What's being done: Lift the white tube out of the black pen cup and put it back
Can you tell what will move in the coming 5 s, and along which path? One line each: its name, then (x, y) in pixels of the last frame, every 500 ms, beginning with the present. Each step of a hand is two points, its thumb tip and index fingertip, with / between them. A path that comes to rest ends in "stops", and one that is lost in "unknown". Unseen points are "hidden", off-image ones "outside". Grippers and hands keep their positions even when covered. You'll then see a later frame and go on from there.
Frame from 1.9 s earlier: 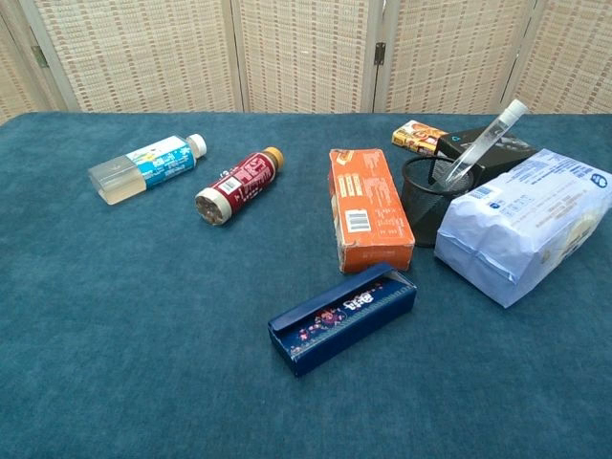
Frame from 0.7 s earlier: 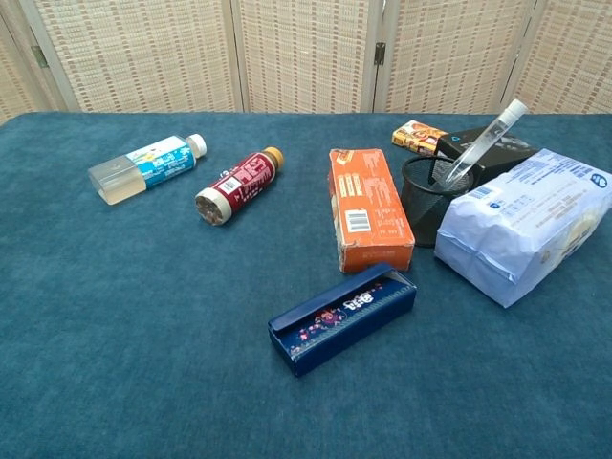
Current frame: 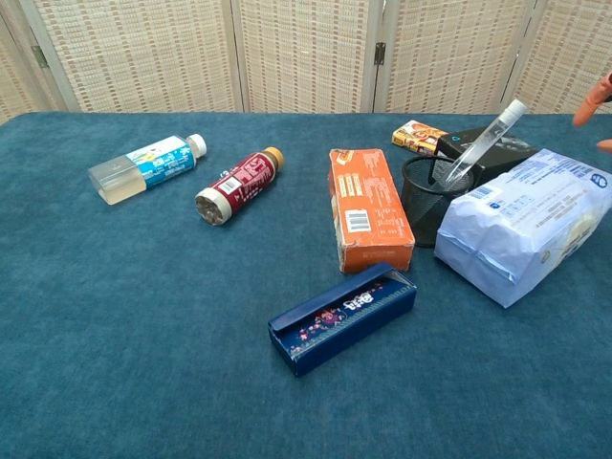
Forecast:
clear tube with white cap: (468, 161) (468, 161) (454, 160) (444, 160) (451, 164) (454, 166) (455, 166) (459, 161) (460, 133) (464, 68) (500, 51)
black mesh pen cup: (434, 200) (434, 200) (426, 204) (419, 206) stops
orange cardboard box: (369, 211) (369, 211) (362, 213) (354, 214) stops
robot hand with orange fingertips: (599, 145)/(577, 122) (535, 150)/(514, 131) (483, 149)/(469, 129) (466, 140)/(451, 125) (473, 142)/(461, 131) (477, 145)/(466, 136) (478, 149)/(467, 139) (481, 146)/(470, 135) (481, 116)/(471, 104) (510, 41)/(503, 34) (543, 22)/(533, 11)

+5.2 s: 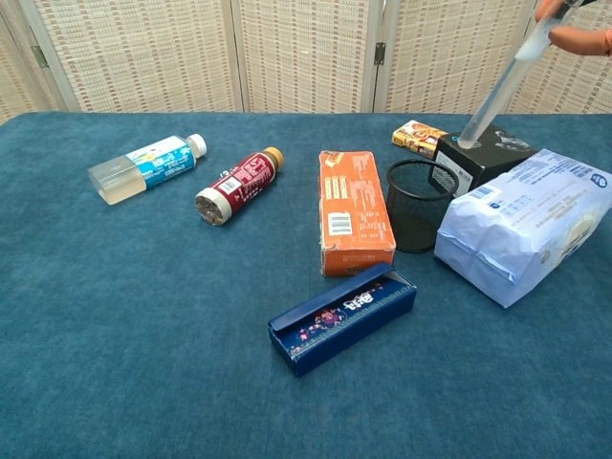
clear tube with white cap: (522, 61) (516, 54) (549, 70) (540, 71) (534, 56) (543, 65) (490, 71) (453, 100) (450, 140) (447, 163) (439, 162)
robot hand with orange fingertips: (552, 35)/(538, 18) (558, 14)/(548, 0) (574, 44)/(561, 28) (571, 40)/(555, 25) (578, 19)/(562, 6) (570, 38)/(556, 23) (522, 35)/(509, 23) (473, 73)/(461, 62) (464, 120)/(449, 94) (508, 122)/(492, 60) (577, 83)/(563, 0)

